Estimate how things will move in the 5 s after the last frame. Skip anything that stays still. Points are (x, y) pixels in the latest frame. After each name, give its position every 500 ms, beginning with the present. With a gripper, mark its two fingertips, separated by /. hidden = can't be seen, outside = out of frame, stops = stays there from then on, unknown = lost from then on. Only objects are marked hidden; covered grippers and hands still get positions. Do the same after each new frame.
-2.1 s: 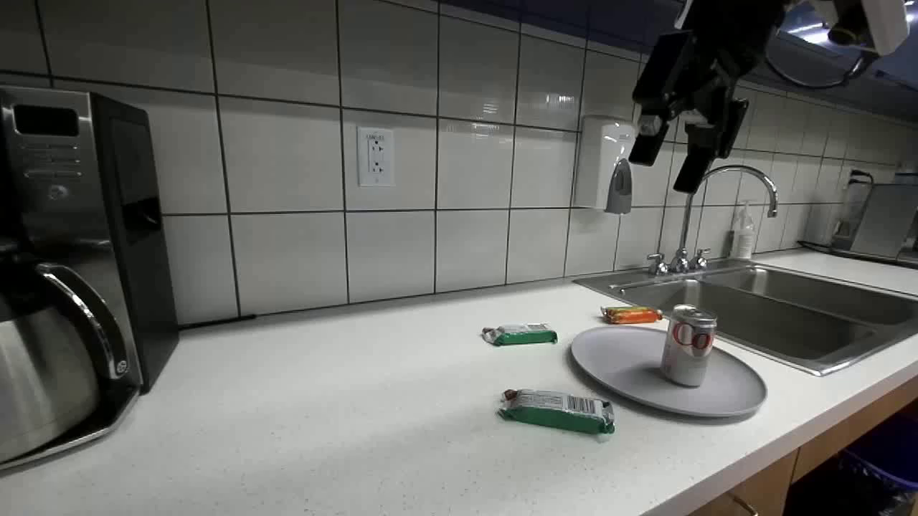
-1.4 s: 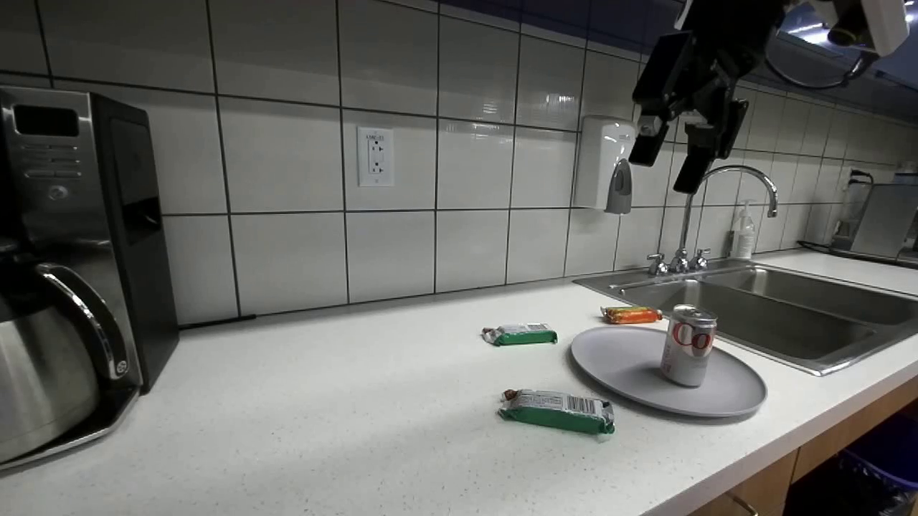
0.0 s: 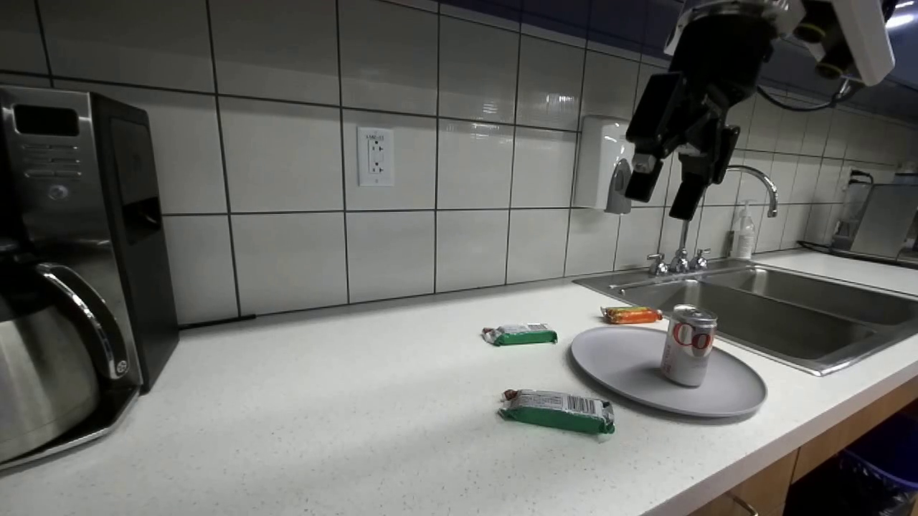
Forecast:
gripper: (676, 217)/(640, 202) (683, 236)/(646, 228) (690, 264)/(651, 262) (704, 279)/(668, 283) (720, 283)/(684, 290) (727, 291)/(690, 300) (726, 306)/(688, 316) (715, 315)/(677, 326) (711, 321)/(673, 332) (705, 328)/(678, 336) (704, 328)/(679, 336)

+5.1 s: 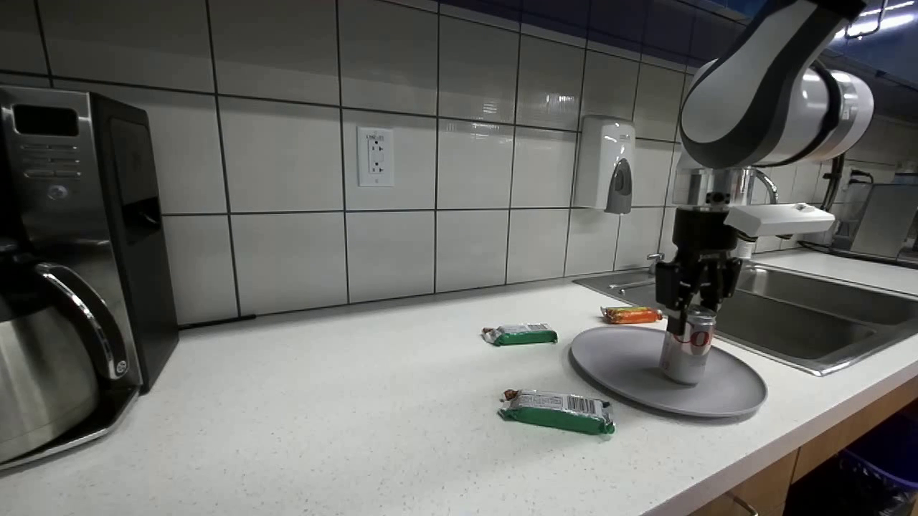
silver Diet Coke can: (687, 344) (688, 310) (719, 312) (751, 316) (783, 320) (786, 336) (787, 347) stops
gripper: (703, 326)/(678, 334) (704, 295)/(678, 300) (738, 276)/(711, 279) (778, 283)/(748, 286) (803, 304)/(771, 307) (808, 328)/(775, 332) (806, 331)/(772, 336) (811, 320)/(761, 326) (789, 293)/(741, 299) (749, 281)/(701, 284) (723, 291)/(675, 291)

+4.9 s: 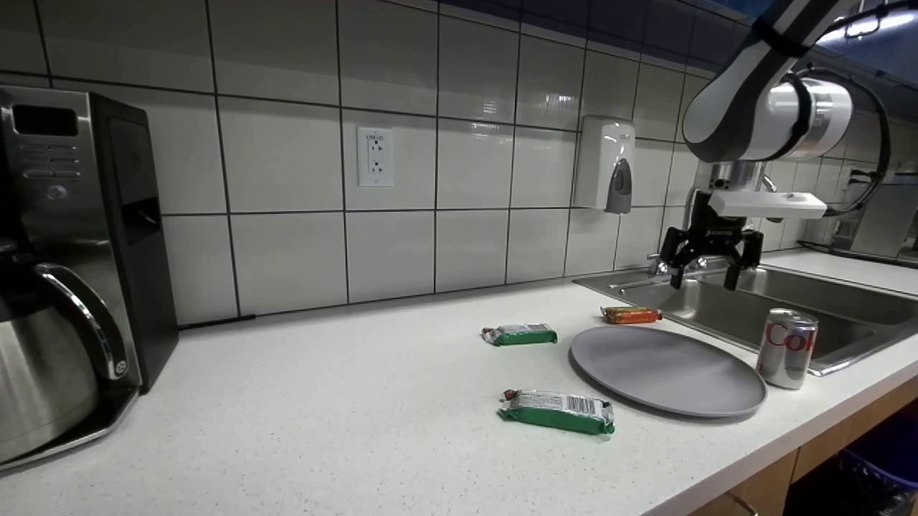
gripper: (726, 289)/(678, 289) (696, 301)/(648, 298) (668, 300)/(621, 294) (664, 299)/(617, 292) (664, 299)/(617, 292) (662, 299)/(614, 291) (664, 306)/(616, 296) (667, 311)/(622, 299) (658, 313)/(617, 299) (648, 316)/(609, 300) (641, 319)/(604, 302)

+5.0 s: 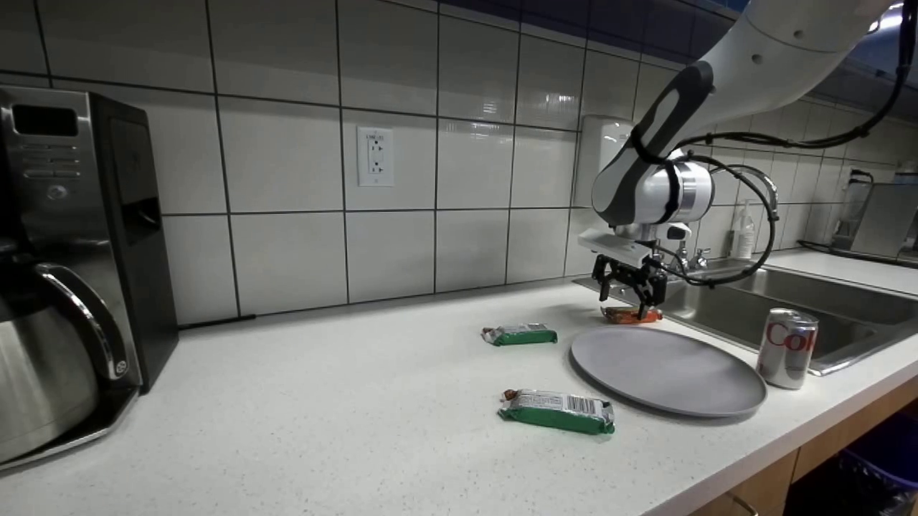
orange snack bar: (631, 314) (631, 314) (626, 313) (621, 309) (617, 300) (615, 293) (622, 304) (630, 316) (640, 331) (641, 342) (641, 343)
gripper: (641, 319)/(604, 302) (644, 321)/(607, 304) (634, 320)/(611, 310) (630, 318)/(613, 310) (625, 306)/(609, 298) (624, 299)/(606, 292) (633, 310)/(611, 304) (646, 322)/(623, 317) (653, 337)/(628, 332) (661, 339)/(618, 331) (663, 332)/(609, 322)

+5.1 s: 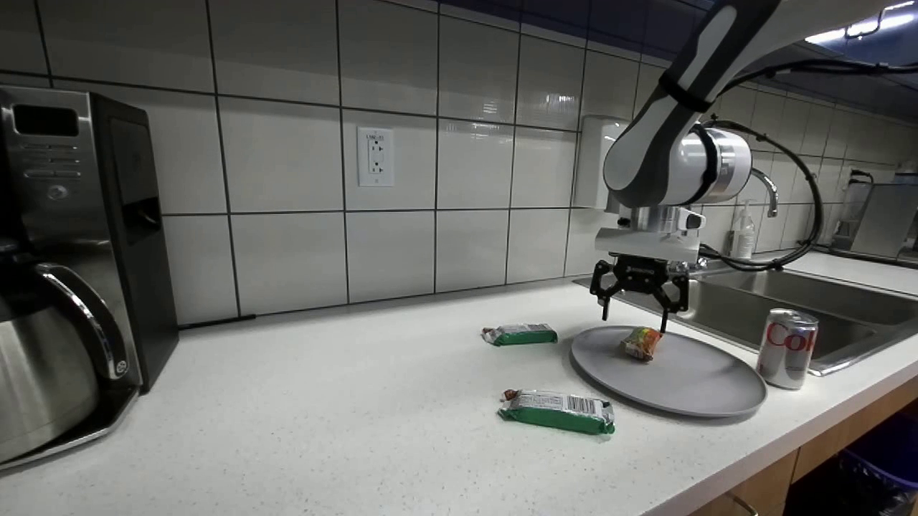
gripper: (661, 330)/(608, 321) (642, 317)/(590, 307) (612, 314)/(563, 304) (582, 318)/(536, 306) (564, 319)/(520, 305) (546, 327)/(505, 311) (542, 336)/(504, 318) stops

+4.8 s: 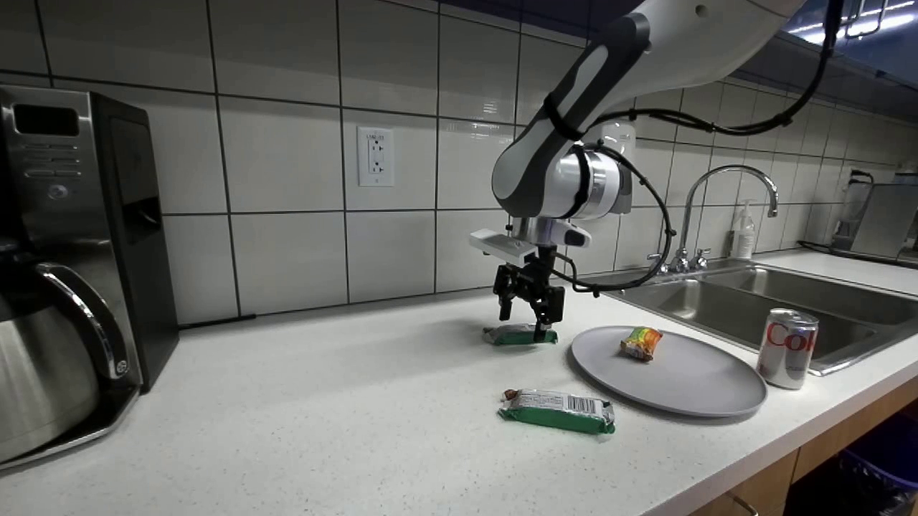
green snack bar: (519, 334) (519, 334) (519, 334) (519, 333) (523, 327) (534, 315) (551, 316) (567, 322) (586, 328) (599, 336) (603, 342)
gripper: (539, 341)/(505, 321) (539, 341)/(509, 321) (534, 343)/(513, 327) (529, 342)/(517, 332) (533, 336)/(521, 326) (544, 321)/(532, 312) (564, 324)/(548, 315) (582, 330)/(563, 322) (601, 333)/(579, 325) (615, 341)/(591, 334) (623, 346)/(598, 340)

